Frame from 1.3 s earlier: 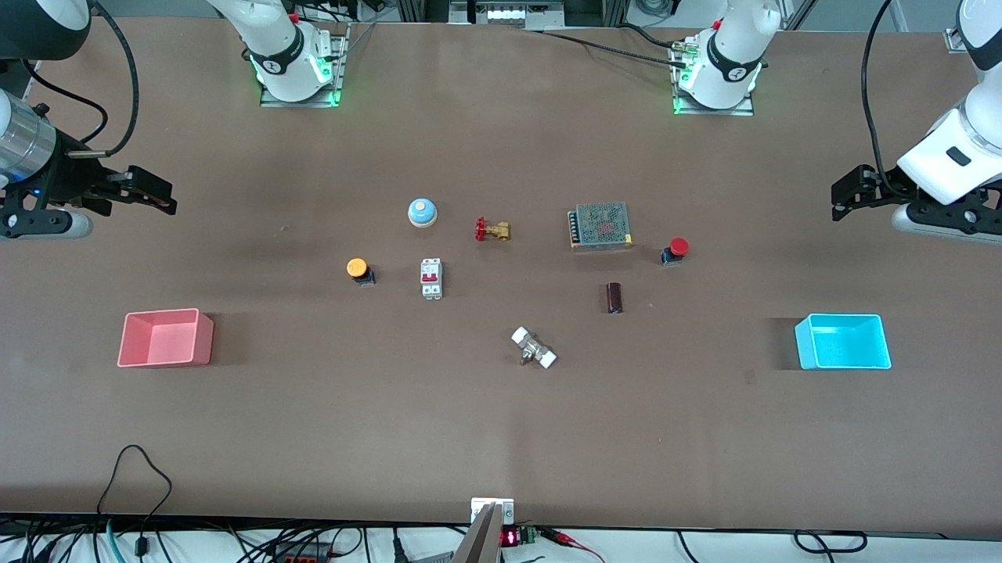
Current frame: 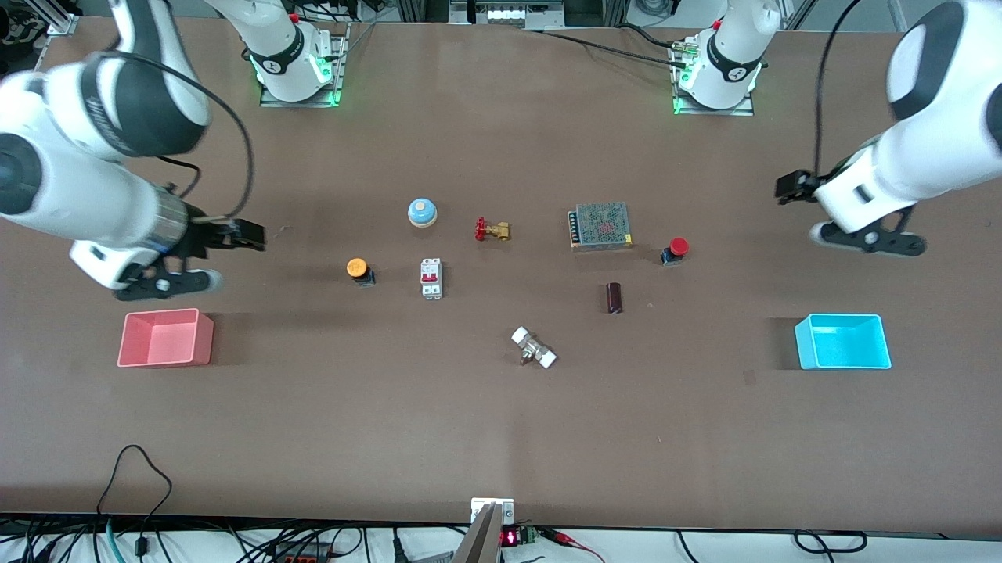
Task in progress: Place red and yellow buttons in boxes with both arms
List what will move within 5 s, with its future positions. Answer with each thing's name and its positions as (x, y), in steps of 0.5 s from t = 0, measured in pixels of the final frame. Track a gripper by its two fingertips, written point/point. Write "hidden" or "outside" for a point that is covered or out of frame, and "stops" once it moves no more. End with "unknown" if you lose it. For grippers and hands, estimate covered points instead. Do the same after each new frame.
yellow push button: (360, 271) (360, 271) (360, 271) (360, 271) (360, 271) (361, 270) (360, 270) (347, 273) (269, 292) (186, 316) (158, 327)
red push button: (675, 250) (675, 250) (675, 250) hidden hidden hidden hidden hidden (854, 332) (846, 333) (842, 336)
robot's left gripper: (783, 199)/(840, 208) (712, 244)/(761, 244) (661, 256)/(702, 255) (652, 256)/(692, 255) (654, 254)/(688, 253) (664, 258)/(682, 257) (753, 274)/(775, 272) (839, 311)/(862, 310) (836, 340)/(857, 339) (827, 336)/(847, 335) (830, 344)/(869, 343)
robot's right gripper: (207, 253)/(260, 246) (266, 270)/(315, 265) (313, 276)/(357, 271) (327, 275)/(369, 269) (333, 279)/(374, 271) (342, 280)/(377, 273) (354, 280)/(371, 276) (343, 286)/(361, 281) (256, 303)/(277, 299) (171, 328)/(193, 321) (141, 338)/(162, 331)

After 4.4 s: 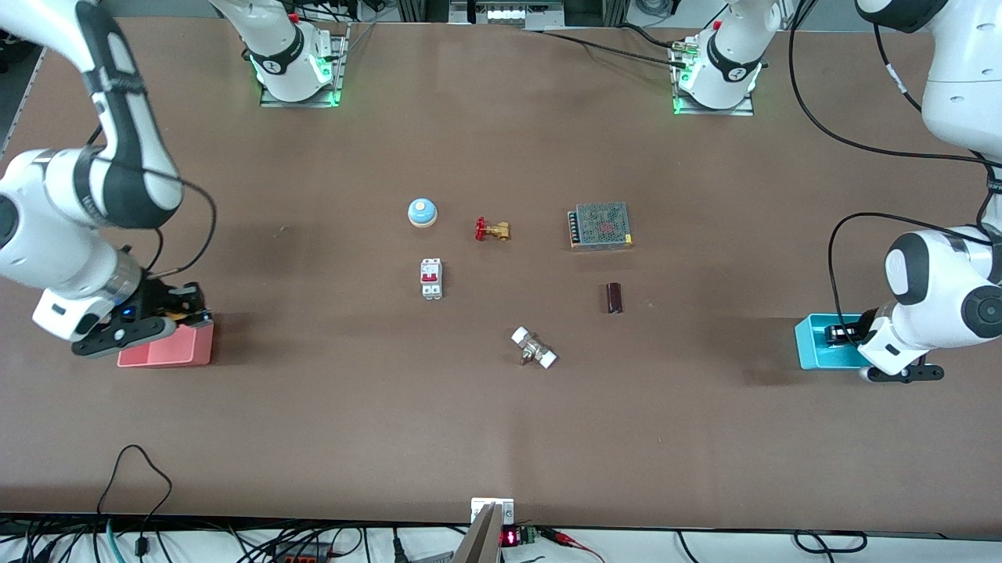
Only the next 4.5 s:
yellow push button: (189, 314) (162, 325) (154, 335) (161, 341) (166, 342) stops
robot's left gripper: (829, 337)/(849, 336) (827, 343)/(862, 341) (857, 328)/(910, 330) (861, 269)/(925, 276) (854, 250)/(920, 255) (847, 219)/(912, 222) stops
robot's right gripper: (177, 325)/(198, 318) (145, 338)/(166, 332) (141, 342)/(161, 336) (151, 353)/(170, 347) (153, 353)/(176, 346) (145, 356)/(181, 344) (129, 321)/(179, 303) (127, 263)/(188, 248) (139, 233)/(201, 226) (140, 233)/(201, 226)

